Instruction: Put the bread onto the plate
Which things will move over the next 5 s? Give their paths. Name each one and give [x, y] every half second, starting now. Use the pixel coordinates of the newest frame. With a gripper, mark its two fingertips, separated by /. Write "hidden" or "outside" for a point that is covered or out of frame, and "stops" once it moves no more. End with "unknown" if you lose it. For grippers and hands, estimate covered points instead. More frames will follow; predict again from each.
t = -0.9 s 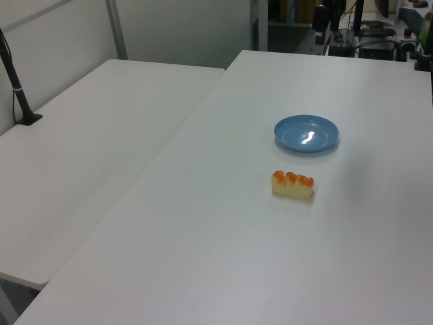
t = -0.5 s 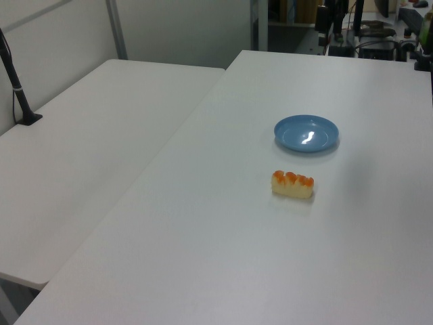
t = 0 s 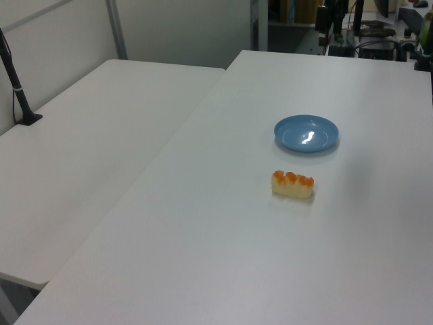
orange-topped bread: [292, 185] [292, 185] [292, 185] [292, 185] [292, 185] [292, 185] [292, 185] [292, 185] [292, 185] [290, 184] [291, 146]
gripper: [336, 34]/[323, 46] [336, 34]/[323, 46] [336, 34]/[323, 46] [336, 34]/[323, 46] [338, 34]/[327, 47] [332, 56]/[326, 71] [311, 123]/[306, 141] [299, 157]/[291, 174] [301, 175]/[294, 193] [298, 184]/[295, 193] [296, 149]/[294, 151]

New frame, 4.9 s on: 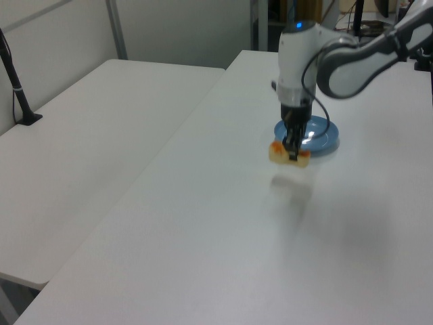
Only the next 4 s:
orange-topped bread: [290, 154] [296, 103] [299, 112] [303, 124] [304, 127] stops
gripper: [295, 159]/[293, 162] [302, 103]/[301, 105] [304, 114]/[303, 116] [308, 126]/[307, 128] [312, 122]/[306, 131] [324, 86]/[312, 101] [333, 45]/[319, 60] [343, 20]/[330, 34] [338, 25]/[328, 39]

